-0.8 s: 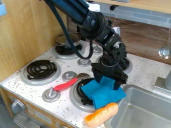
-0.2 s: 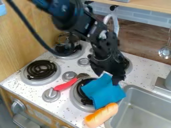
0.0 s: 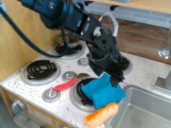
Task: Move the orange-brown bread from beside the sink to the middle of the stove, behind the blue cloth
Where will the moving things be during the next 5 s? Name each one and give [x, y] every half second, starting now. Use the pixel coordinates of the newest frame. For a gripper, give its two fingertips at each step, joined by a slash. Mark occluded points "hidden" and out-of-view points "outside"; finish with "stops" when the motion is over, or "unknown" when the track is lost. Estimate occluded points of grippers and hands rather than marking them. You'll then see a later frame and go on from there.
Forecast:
orange-brown bread: [102, 115] [102, 115] [102, 115] [102, 116] [103, 117] [105, 117] [105, 116] [103, 100] [95, 79] [87, 69] [82, 63]
black robot gripper: [99, 76]/[114, 87] [92, 72]/[105, 84] [89, 106]/[100, 121] [92, 109]/[103, 123] [96, 113]/[106, 126] [98, 114]/[108, 127] [98, 113]/[107, 126] [96, 97]/[106, 108] [89, 77]/[100, 84] [82, 68]/[93, 73] [78, 63]/[89, 67]

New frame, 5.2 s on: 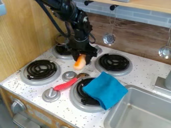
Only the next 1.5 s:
orange-brown bread: [81, 61] [80, 64] [79, 65] [77, 66]
black robot gripper: [76, 61]/[87, 65] [75, 64]/[86, 68] [72, 66]/[85, 70] [69, 65]/[83, 70]

